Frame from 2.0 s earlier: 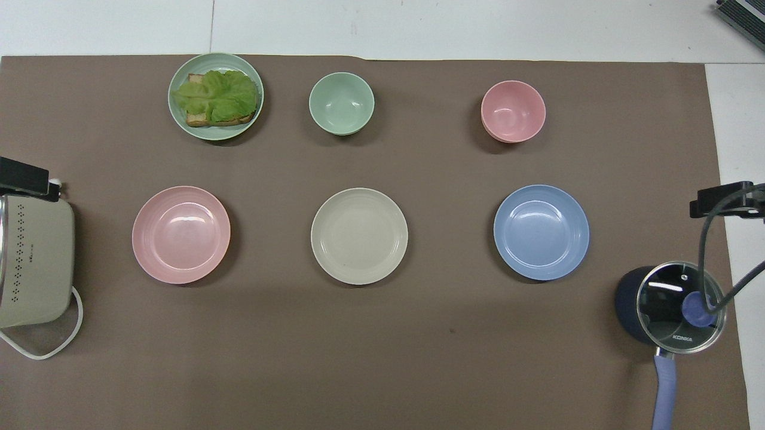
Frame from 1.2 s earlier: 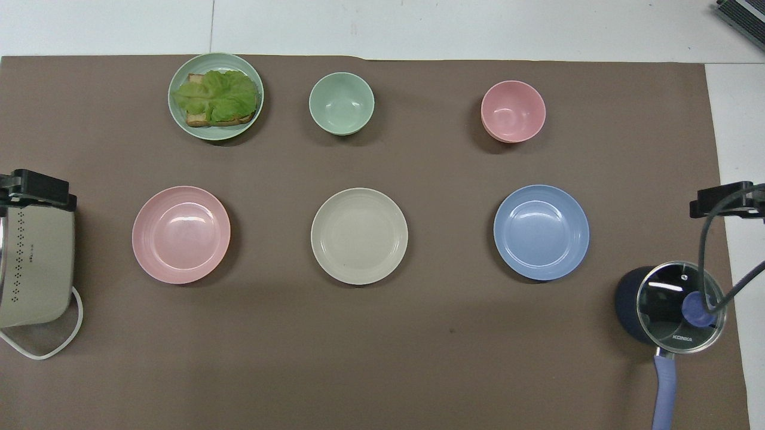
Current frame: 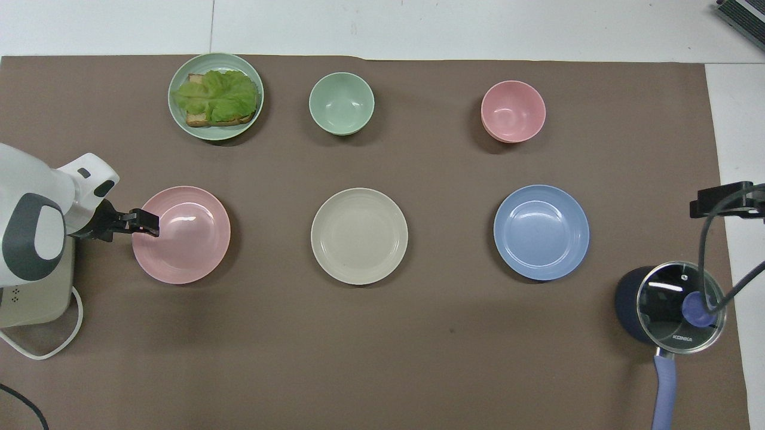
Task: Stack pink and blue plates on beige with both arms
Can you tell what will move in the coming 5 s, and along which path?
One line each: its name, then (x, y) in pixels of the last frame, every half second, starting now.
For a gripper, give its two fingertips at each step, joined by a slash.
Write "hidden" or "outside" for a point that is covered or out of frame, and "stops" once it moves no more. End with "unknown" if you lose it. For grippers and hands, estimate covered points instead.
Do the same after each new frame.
pink plate: (180, 234) (180, 234) (187, 235) (183, 241) (244, 237) (314, 227) (353, 236) (353, 232) (357, 236) stops
robot's left gripper: (153, 230)/(110, 236) (156, 238)/(119, 243) (141, 241)/(138, 241) (129, 243)/(126, 243) (192, 239)/(190, 239) (260, 233)/(258, 233) (303, 244)/(300, 244) (304, 240)/(302, 240) (313, 237)/(298, 240) (316, 227)/(274, 236) (218, 207)/(173, 213)
robot's right gripper: outside/(696, 210) outside/(696, 210) outside/(696, 210) outside/(696, 210) outside/(696, 210) outside/(700, 212) outside/(700, 212) outside/(697, 213) (757, 222)/(690, 215) (732, 216)/(670, 211) (661, 211)/(611, 211)

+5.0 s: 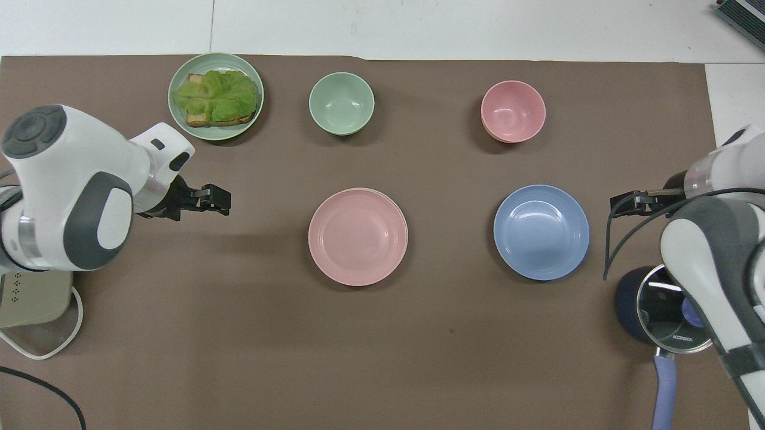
blue plate: (541, 232) (541, 232) (541, 232) (543, 230) (522, 221) (428, 220) (364, 225) (362, 230) stops
robot's left gripper: (227, 209)/(182, 214) (136, 204)/(84, 205) (110, 182)/(49, 185) (92, 183)/(28, 187) stops
robot's right gripper: (667, 212)/(616, 212) (619, 217)/(577, 218) (600, 227)/(573, 229) (589, 226)/(587, 226) (577, 212)/(575, 213) (481, 215)/(479, 215) (412, 228)/(409, 228) (409, 232)/(407, 232) (414, 228)/(401, 228) (505, 186)/(460, 183) (617, 180)/(563, 171)

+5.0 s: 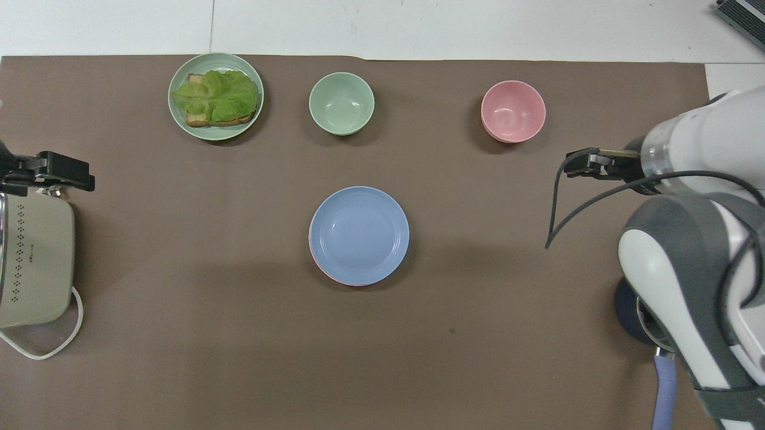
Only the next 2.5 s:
robot's right gripper: (623, 181)/(568, 171) (728, 195)/(661, 187) (750, 208)/(682, 199) (763, 220)/(693, 215) stops

